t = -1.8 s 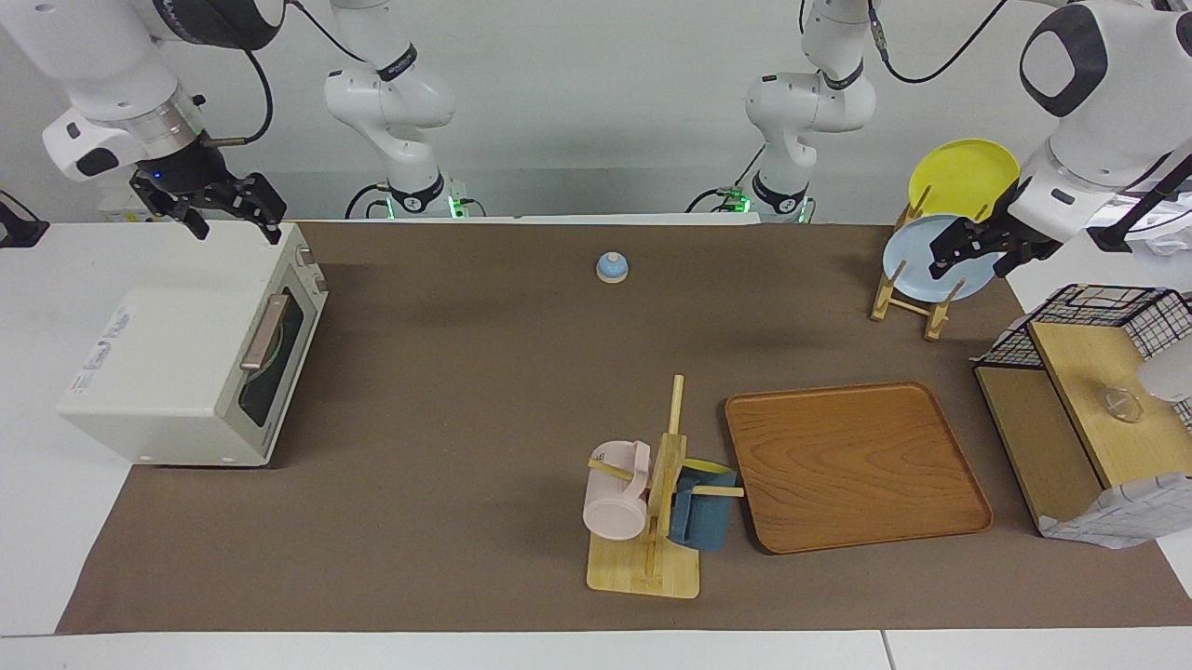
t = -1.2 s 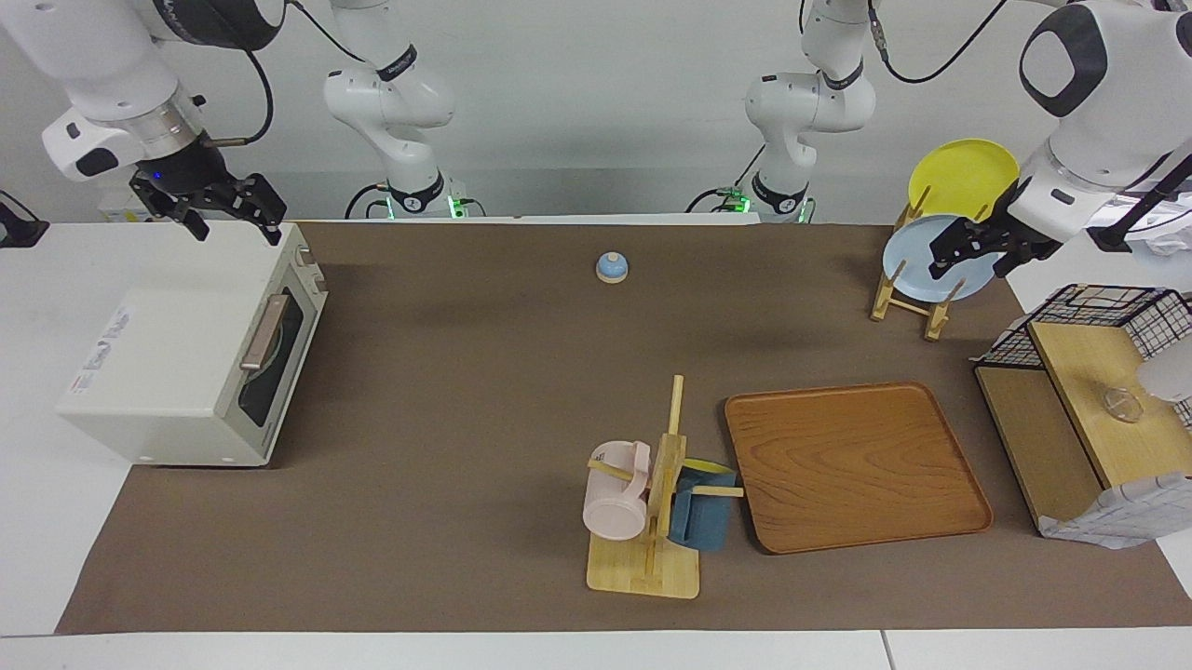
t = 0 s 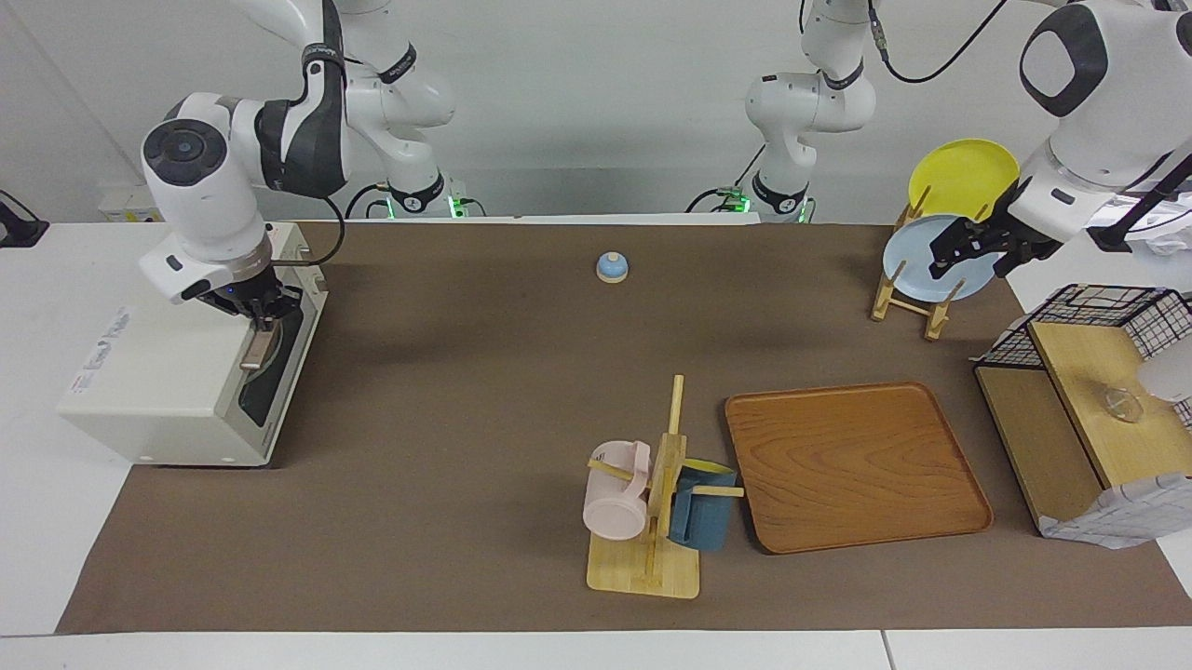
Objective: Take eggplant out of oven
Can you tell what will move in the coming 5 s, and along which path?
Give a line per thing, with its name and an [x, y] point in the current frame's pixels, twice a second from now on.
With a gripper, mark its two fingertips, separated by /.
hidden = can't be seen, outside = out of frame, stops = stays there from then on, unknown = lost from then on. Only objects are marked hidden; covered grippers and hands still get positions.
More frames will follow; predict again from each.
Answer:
toaster oven door: [277, 356] [290, 363] [326, 379] [339, 385] stops
pale green plate: hidden [272, 352] [272, 352] [272, 352] [272, 352] [275, 352] [294, 361] [361, 366] [518, 355] [625, 361] [629, 361]
dark purple eggplant: hidden hidden [272, 354] [272, 354] [272, 354] [272, 354] [282, 364] [339, 365] [489, 340] [608, 346] [613, 346]
robot's left gripper: [938, 273]/[997, 271] [938, 273]/[997, 271] [938, 273]/[997, 271] [938, 273]/[997, 271] [938, 273]/[997, 271] [938, 273]/[997, 271] [938, 273]/[997, 271] [938, 273]/[997, 271] [935, 273]/[995, 271] [938, 272]/[997, 270] [887, 306]/[939, 298]
robot's right gripper: [263, 324]/[263, 324] [311, 341]/[312, 341] [383, 398]/[383, 398] [417, 401]/[435, 402] [316, 360]/[353, 371] [317, 361]/[341, 368] [343, 363]/[347, 364] [393, 358]/[395, 358] [581, 353]/[583, 354] [677, 374]/[680, 375] [574, 363]/[601, 370]

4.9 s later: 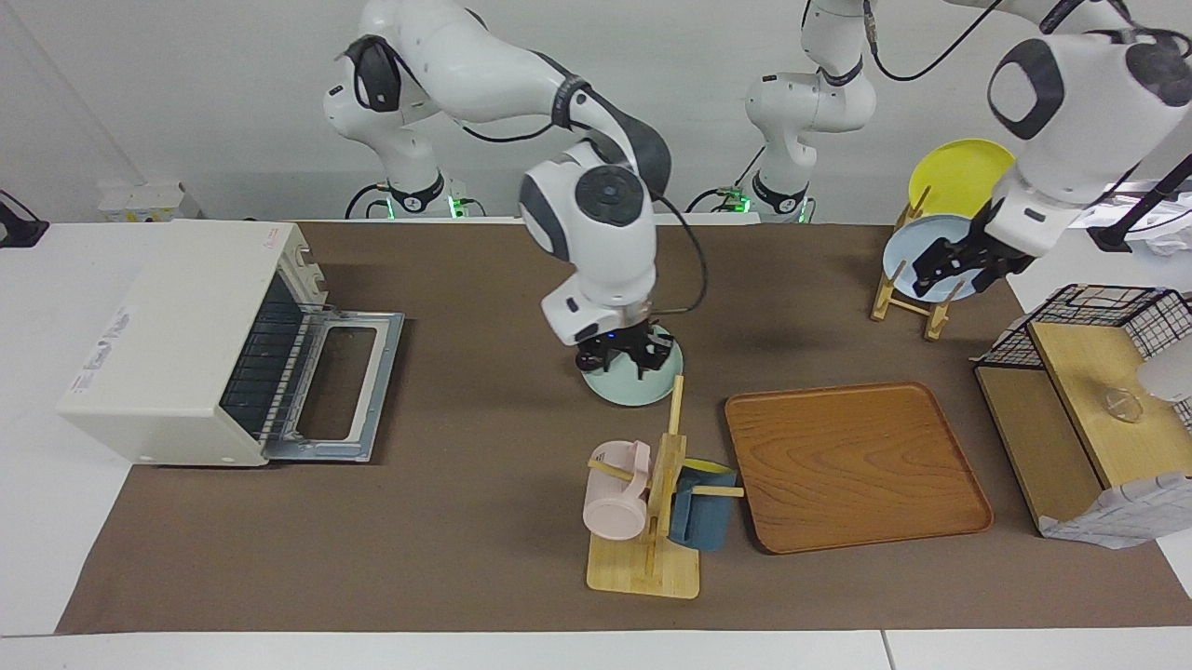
toaster oven door: [339, 385] [339, 385] [339, 385] [323, 378] [289, 361] [277, 356] stops
robot's left gripper: [911, 297]/[964, 291] [862, 313]/[911, 303] [862, 313]/[911, 303] [804, 322]/[847, 305] [804, 322]/[847, 305] [801, 322]/[842, 303] [784, 331]/[819, 300] [716, 353]/[731, 312] [625, 349]/[622, 305] [604, 387]/[593, 348] [604, 370]/[597, 337]
robot's right gripper: [599, 367]/[629, 374] [444, 374]/[444, 374] [399, 387]/[399, 387] [383, 379]/[383, 379] [273, 329]/[286, 330] [211, 245]/[276, 251] [182, 231]/[248, 234] [205, 241]/[273, 240] stops

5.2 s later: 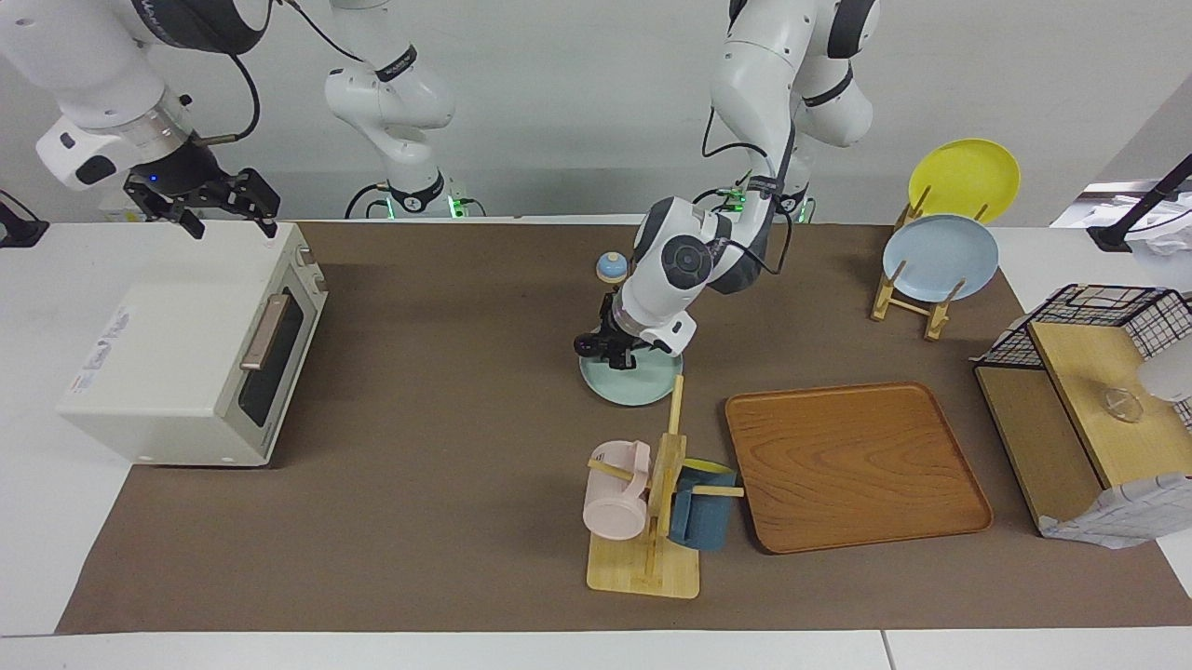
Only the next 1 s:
dark purple eggplant: [613, 342] [688, 363] [817, 430]
robot's left gripper: [605, 361]/[601, 341] [661, 375]/[660, 354] [804, 445]/[813, 428]

